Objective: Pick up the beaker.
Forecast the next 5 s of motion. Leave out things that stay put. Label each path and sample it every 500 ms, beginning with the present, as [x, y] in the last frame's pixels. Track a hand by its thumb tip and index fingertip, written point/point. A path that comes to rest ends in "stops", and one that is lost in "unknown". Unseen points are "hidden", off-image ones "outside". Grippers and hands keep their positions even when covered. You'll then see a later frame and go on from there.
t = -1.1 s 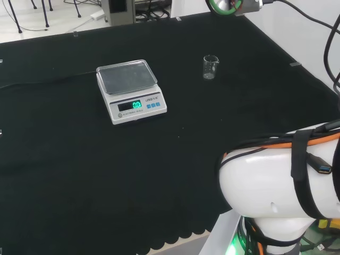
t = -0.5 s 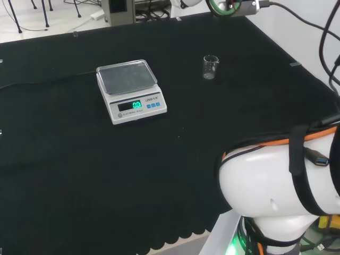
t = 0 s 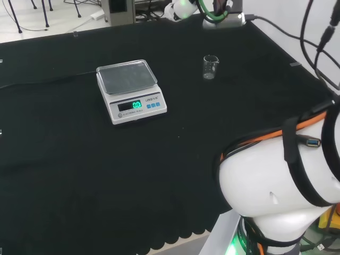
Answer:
white robot hand: [168, 13]/[185, 2] [175, 27]/[190, 12] [181, 37]/[194, 20] [185, 37]/[197, 22] [188, 38]/[201, 24] [190, 40]/[203, 26] [191, 44]/[204, 30] [193, 48]/[206, 34] [196, 50]/[210, 36] [199, 52]/[214, 39] [201, 57]/[215, 44]

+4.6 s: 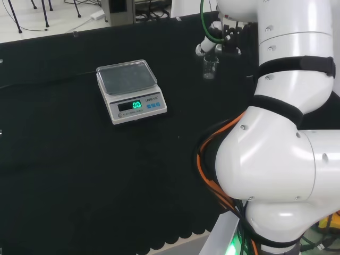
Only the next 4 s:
small clear glass beaker: [210, 67] [211, 69] [212, 70] [212, 70] [212, 65] [212, 53] [210, 37] [207, 24] [204, 35]
white robot hand: [200, 52]/[215, 39] [201, 58]/[216, 46] [202, 63]/[217, 52] [203, 67]/[217, 57] [203, 62]/[218, 52] [203, 50]/[218, 40] [202, 32]/[216, 23] [198, 20]/[213, 11] [194, 30]/[210, 20]

